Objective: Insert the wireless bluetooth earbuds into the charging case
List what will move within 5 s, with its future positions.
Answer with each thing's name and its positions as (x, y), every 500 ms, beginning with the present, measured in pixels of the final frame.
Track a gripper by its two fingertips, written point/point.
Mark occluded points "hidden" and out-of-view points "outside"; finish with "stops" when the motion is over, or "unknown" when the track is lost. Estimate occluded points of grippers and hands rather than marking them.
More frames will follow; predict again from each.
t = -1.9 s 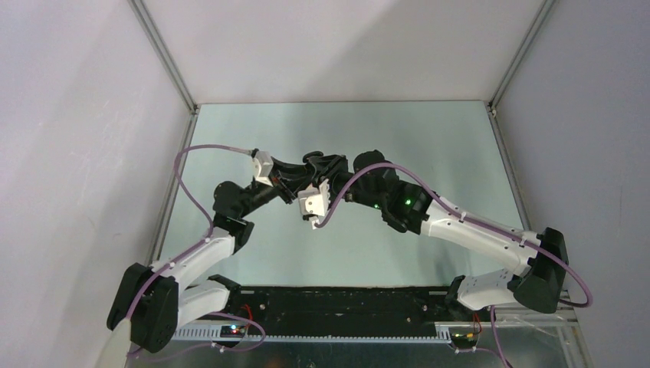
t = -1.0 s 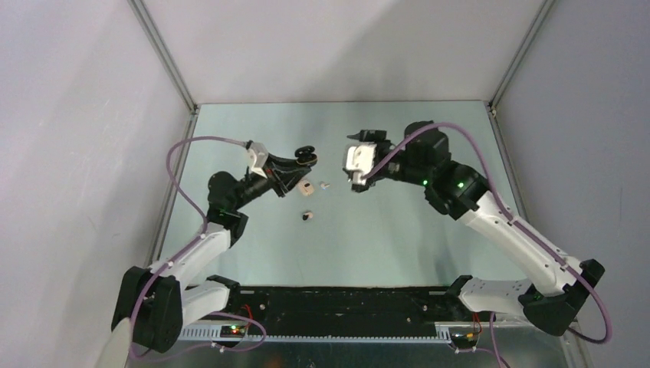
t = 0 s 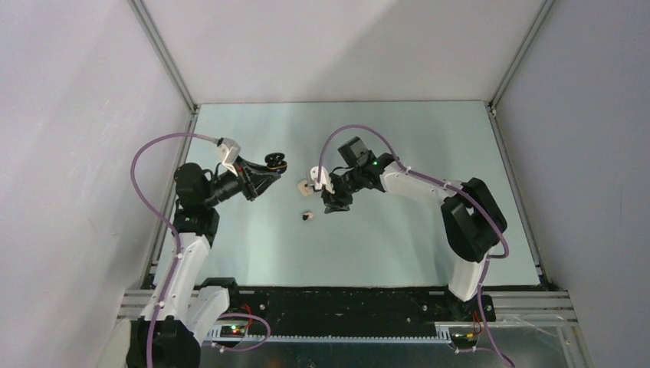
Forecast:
black charging case: (275, 162) (273, 164) (270, 165) (269, 166) (268, 166) (268, 166) (268, 166) (268, 164) (266, 159) (265, 153) (264, 150)
black earbud: (305, 217) (305, 217) (305, 217) hidden hidden hidden hidden hidden hidden (399, 209) (393, 208)
robot's left gripper: (276, 170)/(280, 174) (279, 178)/(281, 181) (269, 173)/(271, 176) (269, 174)/(271, 177) (269, 175)/(272, 177) (269, 175)/(272, 177) (270, 175)/(272, 178) (269, 175)/(272, 178) (267, 164)/(270, 166) (266, 159)/(268, 161) (266, 159)/(268, 161)
robot's right gripper: (325, 212)/(321, 199) (318, 215)/(313, 202) (317, 226)/(310, 215) (313, 223)/(307, 211) (306, 219)/(303, 211) (306, 222)/(302, 215) (303, 221)/(300, 215) (307, 222)/(305, 219) (351, 188)/(353, 186) (394, 200)/(397, 200) (389, 205)/(395, 207)

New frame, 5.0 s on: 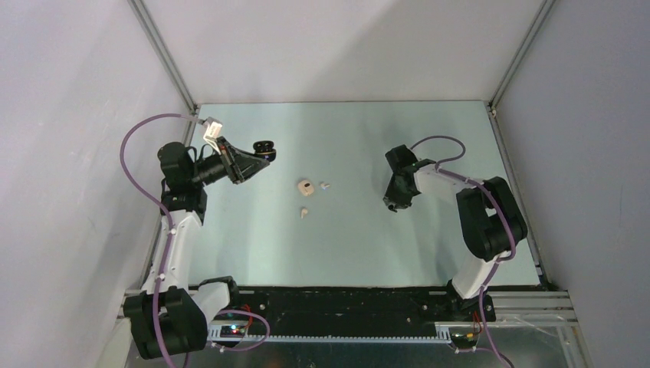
black charging case: (264, 150) (264, 150) (262, 148) (261, 148) (261, 148) (261, 148) (261, 148) (265, 152) (270, 155) (292, 168) (315, 182)
black earbud: (392, 207) (392, 207) (392, 207) (392, 207) (392, 208) (393, 208) (393, 208) (388, 211) (382, 213) (362, 203) (341, 193)
robot's left gripper: (266, 159)/(268, 161) (265, 158)/(268, 160) (264, 157)/(267, 159) (263, 156)/(266, 158) (263, 156)/(266, 158) (263, 157)/(266, 159) (263, 157)/(266, 160) (263, 159)/(266, 161) (269, 163)/(271, 165) (308, 174)/(308, 179) (318, 190)/(316, 196)
robot's right gripper: (389, 204)/(395, 206) (388, 193)/(399, 194) (376, 199)/(384, 194) (380, 200)/(389, 194) (384, 206)/(392, 200) (387, 206)/(393, 202) (388, 206)/(394, 202) (388, 208)/(394, 205) (379, 212)/(383, 210) (367, 180)/(365, 175) (339, 191)/(336, 185)

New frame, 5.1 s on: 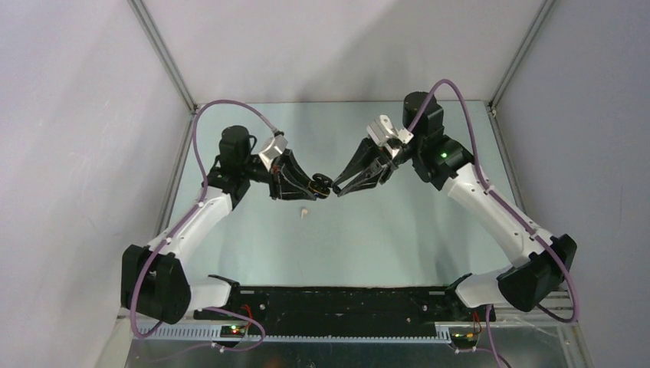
black charging case: (321, 185) (320, 188) (320, 191) (319, 194) (318, 196) (317, 199) (317, 202) stops
robot's left gripper: (319, 192)/(317, 197) (319, 200)/(317, 206) (318, 201)/(316, 207) (318, 206)/(316, 212) (317, 211)/(315, 218) stops
robot's right gripper: (336, 192)/(333, 186) (326, 195)/(323, 190) (325, 205)/(322, 200) (326, 208)/(323, 202) (324, 216)/(321, 211) stops

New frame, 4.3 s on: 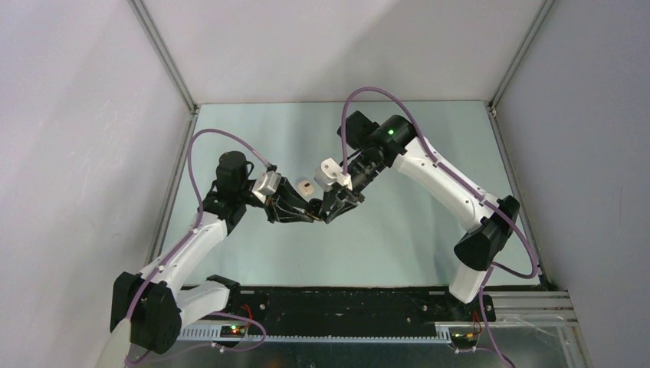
black charging case: (315, 209) (315, 207) (316, 205) (316, 202) (316, 200) (317, 198) (317, 196) (318, 193) (318, 191) stops
robot's right gripper: (324, 221)/(320, 217) (322, 219)/(318, 215) (323, 220)/(319, 215) (324, 218)/(320, 214) (325, 217)/(321, 213) (325, 217)/(321, 213) (325, 218)/(321, 214) (324, 218)/(320, 214) (323, 219)/(319, 214) (323, 213)/(315, 204) (321, 207)/(313, 196)

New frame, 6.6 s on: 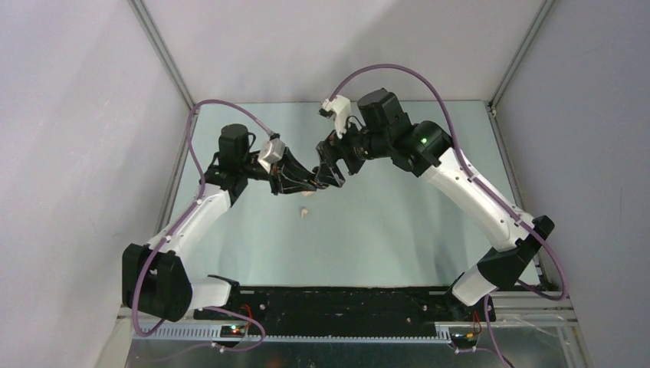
black charging case: (320, 179) (320, 179) (320, 179) (319, 179) (318, 177) (315, 172) (309, 165) (306, 164) (305, 161) stops
robot's left gripper: (318, 182)/(317, 188) (318, 183)/(317, 189) (318, 183)/(317, 189) (318, 184)/(317, 190) (317, 183)/(316, 189) (311, 178)/(311, 183) (306, 172)/(307, 176) (304, 172)/(306, 176) (302, 167)/(304, 171) (302, 168)/(304, 172) (307, 167)/(309, 170)
robot's right gripper: (317, 178)/(333, 157) (315, 183)/(330, 163) (318, 185)/(333, 167) (323, 182)/(338, 164) (341, 180)/(353, 160) (396, 210)/(404, 202) (404, 221)/(413, 217) (401, 230)/(408, 227) (400, 229)/(407, 226) (401, 227)/(404, 225) (400, 183)/(401, 179)

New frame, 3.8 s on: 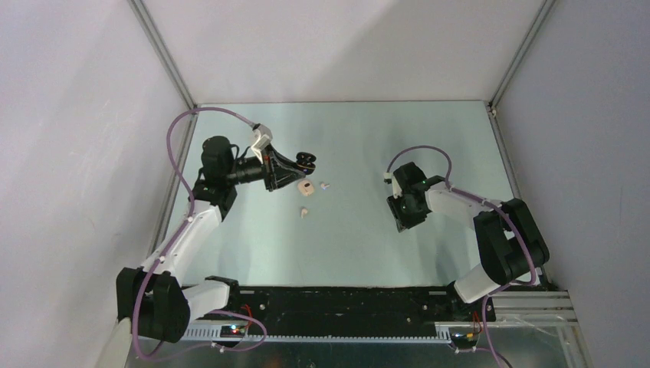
black charging case: (306, 162) (304, 161) (306, 160) (312, 156) (308, 151) (294, 150) (292, 152) (292, 155) (292, 157) stops
robot's left gripper: (303, 169)/(305, 173) (302, 166)/(303, 170) (302, 167)/(304, 172) (318, 164)/(320, 168) (305, 158)/(307, 161) (293, 158)/(296, 161) (292, 159)/(295, 162) (292, 161)/(295, 164) (290, 163)/(293, 167) stops
robot's right gripper: (400, 230)/(407, 227) (401, 228)/(405, 226) (402, 220)/(405, 218) (395, 167)/(395, 163) (419, 243)/(417, 240) (411, 238)/(410, 235) (404, 234)/(402, 228) (382, 212)/(383, 202) (411, 229)/(412, 222) (410, 236)/(408, 228) (407, 238)/(404, 230)

